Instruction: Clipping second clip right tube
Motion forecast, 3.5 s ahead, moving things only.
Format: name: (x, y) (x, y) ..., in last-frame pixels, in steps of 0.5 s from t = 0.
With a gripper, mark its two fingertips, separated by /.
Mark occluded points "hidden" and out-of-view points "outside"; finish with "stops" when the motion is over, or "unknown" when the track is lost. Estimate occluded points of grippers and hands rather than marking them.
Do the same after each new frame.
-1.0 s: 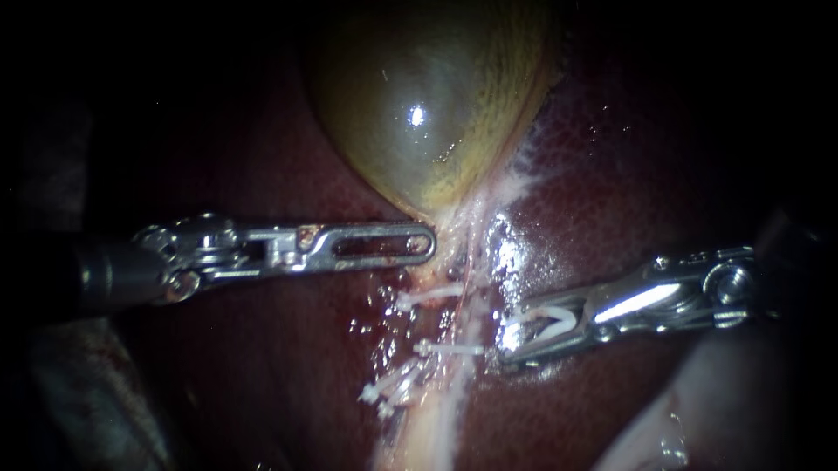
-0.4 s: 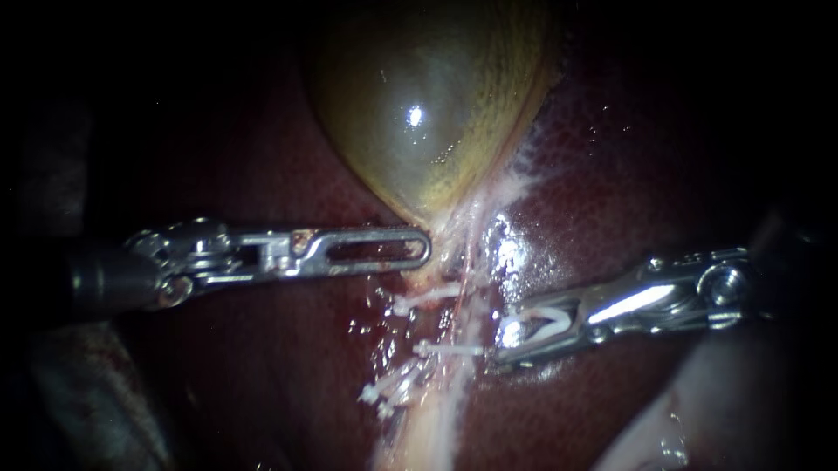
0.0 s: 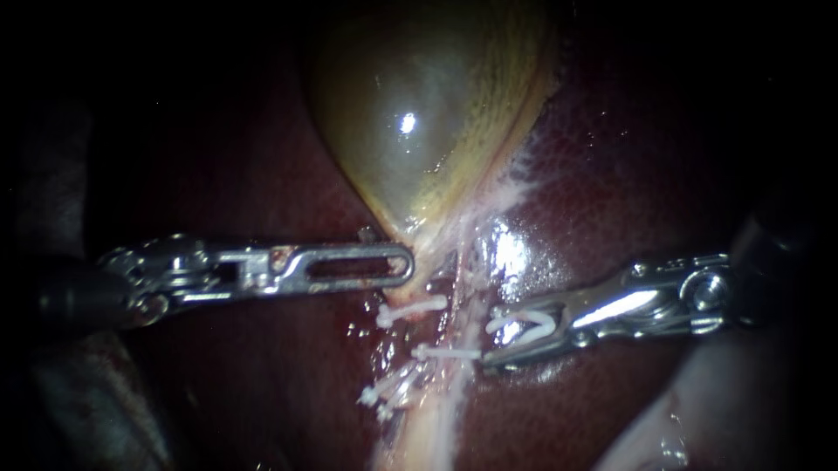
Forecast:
white surgical clip: (522, 328) (491, 330) (478, 334) (462, 331) (446, 329) (437, 328) (429, 328) (422, 328)
left gripper: (414, 262)/(411, 268) (393, 262)/(390, 268) (384, 263)/(381, 270) stops
right gripper: (494, 321)/(482, 362) (466, 319)/(454, 361) (454, 323)/(440, 366) (438, 321)/(422, 360) (422, 320)/(404, 354) (414, 321)/(394, 350) (407, 324)/(385, 346) (401, 327)/(376, 341)

